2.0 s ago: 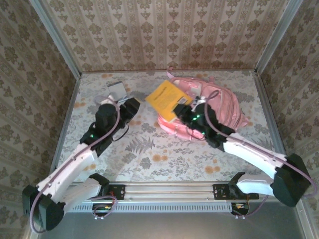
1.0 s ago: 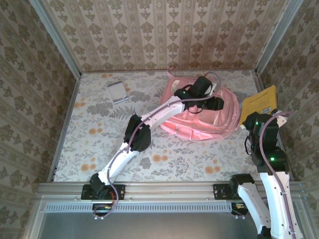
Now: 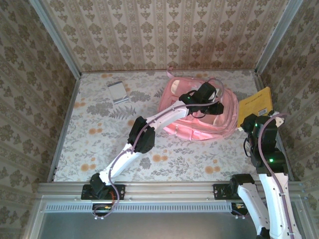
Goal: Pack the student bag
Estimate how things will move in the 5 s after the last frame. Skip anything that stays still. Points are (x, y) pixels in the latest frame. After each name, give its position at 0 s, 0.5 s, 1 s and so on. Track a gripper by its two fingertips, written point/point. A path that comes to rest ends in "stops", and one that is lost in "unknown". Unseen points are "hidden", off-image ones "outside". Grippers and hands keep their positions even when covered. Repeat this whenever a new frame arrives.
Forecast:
pink backpack: (199, 109) (195, 109) (187, 110) (181, 110) (175, 107) (172, 106) (174, 107) (175, 107) (173, 107) (174, 112) (175, 118)
yellow book: (255, 109) (251, 107) (245, 104) (232, 105) (233, 108) (206, 107) (187, 108) hidden hidden hidden hidden
robot's left gripper: (219, 111)/(222, 111) (218, 109)/(218, 109) (193, 84)/(193, 84) (180, 85)/(180, 85) (172, 81)/(172, 81) (173, 80)/(173, 80) (176, 80)/(176, 80) (179, 80)/(179, 80) (175, 79)/(175, 79) (171, 80)/(171, 80) (181, 109)/(184, 108)
robot's right gripper: (252, 116)/(254, 118) (250, 116)/(252, 118) (244, 110)/(246, 111) (234, 113)/(236, 114) (234, 116)/(236, 118) (207, 110)/(208, 112) (188, 113)/(189, 114) (170, 106)/(172, 107) (167, 102)/(177, 109) (193, 105)/(204, 114) (217, 109)/(230, 119)

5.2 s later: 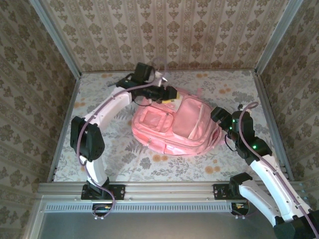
pink backpack: (176, 121) (176, 121) (176, 121) (176, 121) (176, 121) (176, 121) (176, 121) (176, 121) (178, 121) (181, 122) (184, 122)
small white notepad: (118, 93) (118, 93) (118, 93) (118, 96) (119, 102) (120, 106) (120, 106) (120, 106) (122, 112) (125, 123) (128, 135)
robot's left gripper: (174, 100)/(179, 98) (114, 80)/(125, 74) (109, 96)/(123, 91) (113, 99)/(127, 94) (113, 113)/(125, 106) (115, 126)/(125, 116) (106, 117)/(118, 107) (118, 95)/(120, 94) (120, 90)/(123, 88) (120, 100)/(123, 98) (118, 123)/(121, 122)
robot's right gripper: (216, 110)/(229, 120) (205, 110)/(220, 117) (201, 111)/(217, 117) (199, 110)/(215, 116) (199, 108)/(215, 114) (182, 117)/(197, 119) (162, 118)/(177, 117) (168, 120)/(184, 119) (169, 126)/(185, 124) (167, 128)/(182, 126) (145, 147)/(159, 141)

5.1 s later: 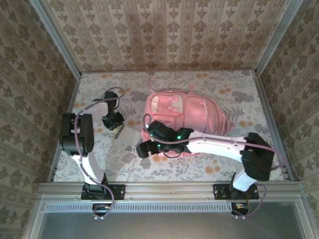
pink backpack: (185, 122) (194, 115) (203, 108) (205, 106) (203, 107) (203, 107) (203, 107) (203, 107) (204, 107) (208, 106) (211, 104)
small white notepad: (129, 137) (130, 137) (130, 138) (131, 139) (131, 141) (128, 142) (127, 141) (128, 140) (135, 138) (141, 138) (142, 135)
robot's left gripper: (116, 128)/(119, 126) (109, 138)/(115, 134) (106, 140)/(114, 133) (109, 141)/(117, 134) (111, 142)/(118, 134) (111, 141)/(118, 134) (112, 142)/(119, 134) (112, 142)/(119, 134) (109, 143)/(119, 133) (123, 141)/(131, 132) (130, 141)/(135, 133)
robot's right gripper: (140, 151)/(154, 145) (133, 150)/(147, 146) (157, 124)/(171, 122) (134, 137)/(147, 135) (135, 141)/(146, 141) (137, 142)/(143, 143) (134, 138)/(139, 139) (133, 137)/(136, 138) (143, 136)/(144, 136) (149, 133)/(150, 134) (151, 131)/(151, 131)

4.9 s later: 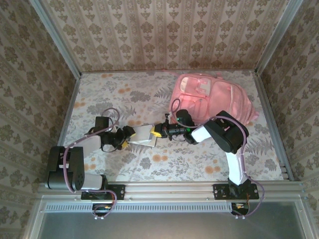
small white notepad: (143, 136) (139, 131) (135, 126) (134, 120) (136, 118) (138, 117) (144, 114) (183, 111) (231, 109) (231, 112) (229, 115)
robot's left gripper: (129, 142)/(135, 134) (132, 134)/(133, 132) (127, 126)/(128, 125) (126, 121)/(127, 119) (128, 121)/(129, 119) (128, 120)/(129, 118) (130, 120)/(131, 119) (151, 98)/(158, 94) (174, 95)/(185, 93) (176, 99)/(180, 97) (163, 99)/(163, 99)
robot's right gripper: (151, 131)/(152, 131) (152, 131)/(152, 131) (153, 126)/(160, 134) (146, 123)/(153, 133) (142, 119)/(144, 125) (145, 117)/(146, 119) (148, 115)/(149, 116) (200, 92)/(201, 93) (240, 112)/(242, 113) (238, 113)/(240, 114) (235, 114)/(237, 115)

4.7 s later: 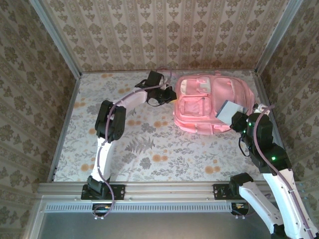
pink backpack: (213, 104) (214, 109) (215, 114) (216, 119) (216, 119) (217, 119) (186, 122) (155, 124) stops
small white notepad: (231, 113) (228, 116) (225, 119) (221, 121) (222, 121) (222, 121) (225, 122) (228, 123) (228, 123) (225, 123) (222, 124)
robot's left gripper: (176, 99)/(177, 99) (138, 98)/(139, 98) (149, 96)/(158, 97) (156, 103)/(163, 104) (167, 110)/(177, 107) (178, 120)/(186, 117) (164, 117)/(164, 117) (90, 119)/(106, 109) (135, 112)/(151, 112) (171, 126)/(180, 128) (175, 126)/(180, 127)
robot's right gripper: (237, 113)/(239, 114) (233, 116)/(234, 117) (228, 119)/(230, 120) (228, 120)/(230, 121) (228, 120)/(230, 121) (229, 120)/(231, 121) (232, 120)/(234, 121) (231, 119)/(234, 120) (231, 118)/(235, 120) (230, 119)/(233, 120) (228, 120)/(231, 121)

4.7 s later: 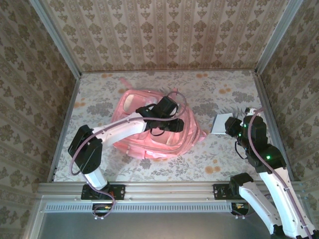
pink backpack: (155, 124) (154, 125) (153, 125) (149, 124) (148, 123) (148, 121) (148, 121) (149, 121) (149, 125) (149, 128) (151, 129)
small white notepad: (224, 123) (221, 124) (213, 124) (188, 124) (175, 121) hidden hidden hidden hidden hidden hidden
robot's left gripper: (175, 126)/(181, 127) (177, 127)/(177, 127) (161, 109)/(161, 109) (153, 108)/(153, 108) (150, 104)/(150, 104) (147, 100)/(147, 100) (144, 97)/(144, 97) (143, 100)/(143, 100) (150, 108)/(150, 108) (164, 120)/(164, 120) (170, 119)/(170, 119)
robot's right gripper: (229, 119)/(232, 121) (228, 119)/(230, 120) (222, 120)/(224, 121) (198, 118)/(199, 119) (177, 114)/(178, 116) (144, 113)/(149, 118) (151, 114)/(163, 118) (185, 111)/(201, 116) (186, 122)/(198, 124) (194, 127)/(195, 128) (195, 123)/(204, 127)

